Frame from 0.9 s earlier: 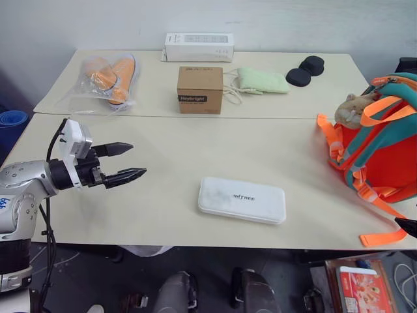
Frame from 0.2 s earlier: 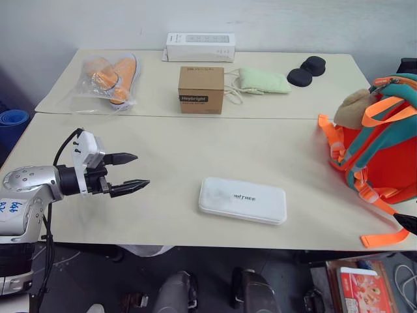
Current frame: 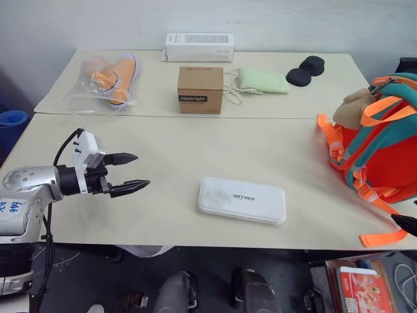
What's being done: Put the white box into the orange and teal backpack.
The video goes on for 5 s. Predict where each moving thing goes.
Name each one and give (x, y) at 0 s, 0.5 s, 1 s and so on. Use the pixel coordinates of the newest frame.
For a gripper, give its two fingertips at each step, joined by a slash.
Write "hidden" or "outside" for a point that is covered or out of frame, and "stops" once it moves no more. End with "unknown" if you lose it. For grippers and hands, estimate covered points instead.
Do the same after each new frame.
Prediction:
flat white box: (242, 200) (242, 200) (242, 200) (245, 198) (244, 197) (248, 196) (249, 193) (251, 187) (225, 139) (223, 114) (205, 109)
orange and teal backpack: (387, 140) (387, 140) (387, 140) (387, 140) (387, 140) (387, 140) (387, 140) (387, 140) (387, 140) (388, 139) (379, 134)
tan plush hamster keychain: (354, 110) (354, 110) (351, 109) (351, 109) (350, 109) (350, 109) (348, 109) (348, 109) (351, 110) (354, 107) (337, 105)
left gripper: (138, 157)/(150, 182) (179, 177)/(182, 194) (196, 193)/(197, 195) (198, 195)/(199, 197) (192, 191)/(195, 196) (211, 193)/(216, 193) (225, 195)/(230, 190) (226, 185)/(230, 182) (197, 145)/(201, 142) (192, 124)/(196, 121) (179, 118)/(182, 115)
right gripper: (390, 215)/(414, 202) (324, 205)/(330, 192) (297, 204)/(298, 202) (286, 200)/(287, 198) (286, 200)/(287, 198) (288, 200)/(288, 198) (287, 200)/(288, 197) (289, 203)/(289, 200) (338, 192)/(356, 183) (337, 148)/(361, 143) (316, 138)/(345, 132)

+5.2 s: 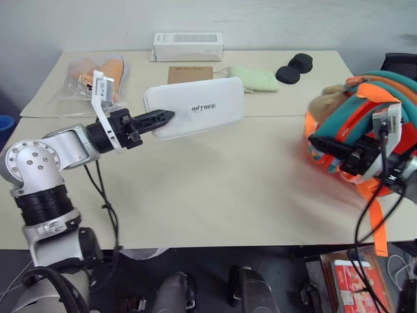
flat white box: (195, 108) (215, 109) (243, 107) (253, 126) (276, 141) (308, 151) hidden hidden hidden hidden hidden
orange and teal backpack: (374, 132) (356, 147) (344, 164) (342, 171) (341, 172) (336, 168) (335, 166) (336, 166) (334, 166) (333, 164) (336, 157)
tan plush hamster keychain: (328, 104) (299, 128) (288, 149) (286, 163) (283, 166) (278, 162) (275, 158) (279, 154) (262, 147) (226, 145) (243, 175)
left gripper: (172, 116)/(175, 113) (187, 112)/(190, 115) (210, 105)/(212, 114) (218, 118)/(220, 131) (251, 129)/(251, 143) (278, 134)/(276, 155) (261, 129)/(260, 163) (272, 134)/(271, 166) (257, 135)/(257, 155) (219, 135)/(220, 149) (229, 168)/(229, 181)
right gripper: (308, 138)/(339, 130) (311, 174)/(335, 159) (323, 206)/(340, 184) (321, 213)/(338, 190) (314, 215)/(331, 191) (302, 210)/(320, 188) (297, 207)/(315, 187) (295, 206)/(313, 186) (295, 207)/(313, 187) (297, 206)/(315, 187) (309, 192)/(325, 177)

